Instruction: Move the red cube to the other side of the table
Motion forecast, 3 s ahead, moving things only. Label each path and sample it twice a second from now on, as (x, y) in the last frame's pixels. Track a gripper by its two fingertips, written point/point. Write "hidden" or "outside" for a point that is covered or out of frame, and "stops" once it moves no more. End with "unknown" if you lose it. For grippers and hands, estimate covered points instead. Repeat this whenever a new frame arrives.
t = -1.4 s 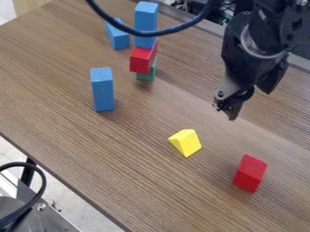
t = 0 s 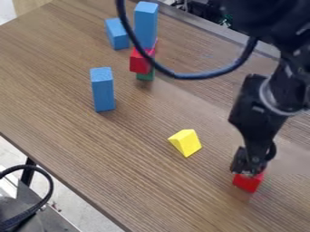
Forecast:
red cube: (250, 173) (252, 166) (253, 158) (255, 151) (238, 119) (216, 81) (203, 59)
black robot gripper: (248, 177)/(257, 162) (249, 175)/(258, 157) (251, 173)/(260, 153) (252, 170)/(261, 149) (235, 138)/(244, 117) (212, 98)/(222, 79) (199, 74)/(209, 56)

